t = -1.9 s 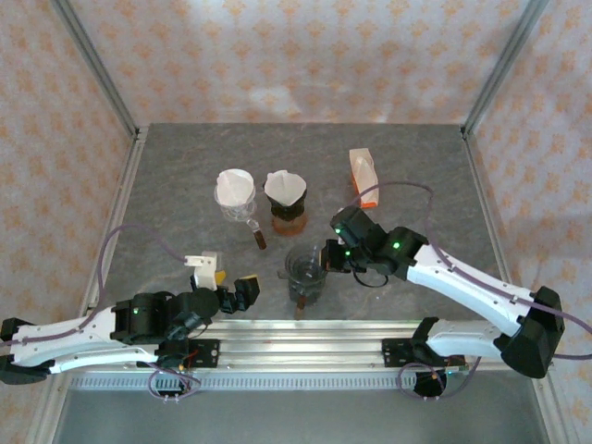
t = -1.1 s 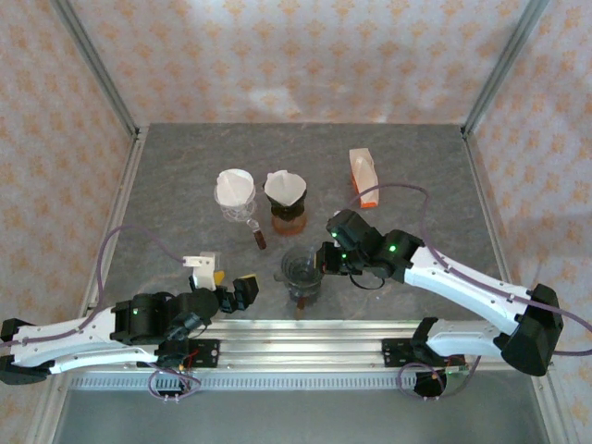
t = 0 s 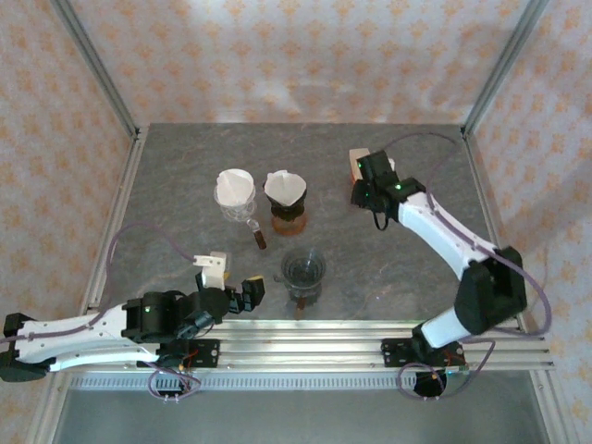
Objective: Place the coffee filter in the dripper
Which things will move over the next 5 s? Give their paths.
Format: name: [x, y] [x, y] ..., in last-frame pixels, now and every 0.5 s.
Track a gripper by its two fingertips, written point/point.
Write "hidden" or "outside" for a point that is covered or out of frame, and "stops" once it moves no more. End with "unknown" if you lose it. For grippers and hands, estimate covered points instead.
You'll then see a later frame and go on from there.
white paper coffee filter: hidden hidden [365, 176] [365, 179] [370, 186] [355, 218] [325, 264] [317, 260] [309, 267] [304, 267] [302, 265]
robot's left gripper: [229, 272]/[261, 278] [232, 270]/[264, 277] [233, 269]/[265, 276] [234, 269]/[265, 276] [235, 268]/[266, 275] [232, 267]/[264, 272] [227, 268]/[259, 273] [227, 267]/[260, 272] [231, 267]/[264, 274] [234, 267]/[266, 273] [256, 250]/[281, 257]
robot's right gripper: [360, 194]/[374, 197] [358, 170]/[370, 174] [356, 167]/[366, 170] [361, 169]/[361, 169] [374, 178]/[374, 178] [364, 208]/[364, 208] [335, 256]/[335, 256] [311, 250]/[311, 250] [298, 258]/[298, 258] [289, 265]/[298, 262] [311, 254]/[329, 249]

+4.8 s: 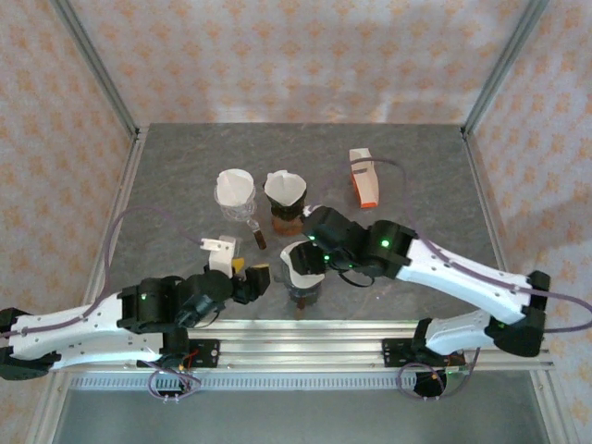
robot's left gripper: [245, 261]/[268, 267] [267, 251]/[293, 259] [266, 255]/[287, 261] [264, 257]/[286, 263] stops
robot's right gripper: [296, 258]/[312, 253] [319, 258]/[338, 253] [320, 254]/[337, 250] [318, 252]/[326, 250] [320, 252]/[323, 251] [316, 254]/[328, 249] [304, 260]/[329, 251] [306, 267]/[330, 256] stops

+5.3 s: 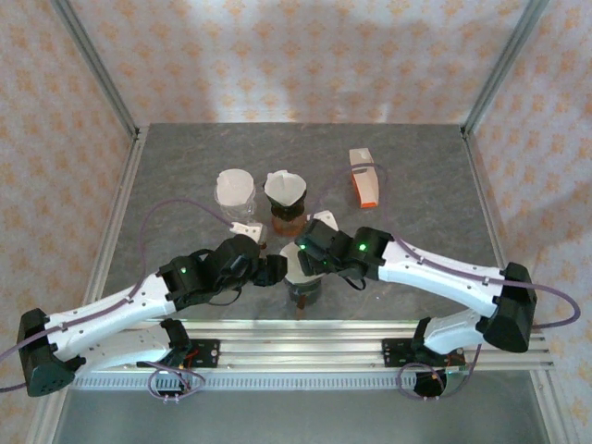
robot's left gripper: [263, 259]/[284, 262] [263, 260]/[284, 262] [263, 260]/[284, 262] [262, 261]/[284, 264] [259, 260]/[287, 263] [246, 246]/[277, 248] [187, 227]/[200, 219] [202, 229]/[202, 229] [216, 219]/[216, 219] [223, 217]/[223, 217] [236, 217]/[236, 217]
robot's right gripper: [309, 257]/[334, 249] [320, 254]/[347, 247] [315, 259]/[341, 251] [312, 260]/[338, 252] [316, 251]/[344, 244] [337, 238]/[365, 235] [348, 243]/[376, 241] stops

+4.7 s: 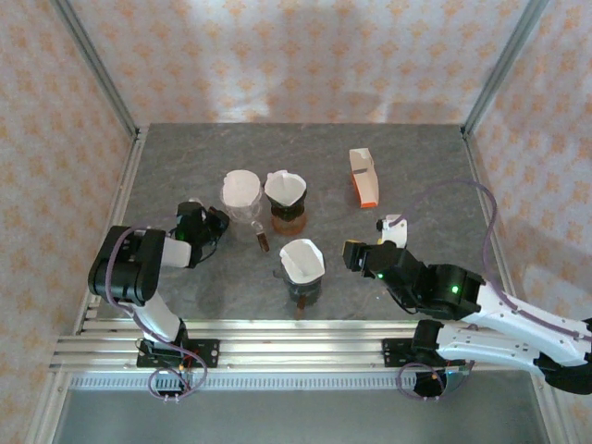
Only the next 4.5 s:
robot's left gripper: [228, 216]/[228, 216] [232, 218]/[232, 218] [180, 214]/[198, 196] [174, 212]/[205, 199] [173, 214]/[206, 208] [173, 215]/[205, 211] [170, 210]/[203, 204] stops
robot's right gripper: [351, 242]/[378, 241] [350, 242]/[378, 241] [354, 236]/[392, 237] [374, 232]/[413, 237] [381, 236]/[420, 243] [388, 233]/[427, 242] [408, 210]/[443, 225] [411, 211]/[443, 221] [407, 201]/[438, 210] [406, 202]/[437, 211]

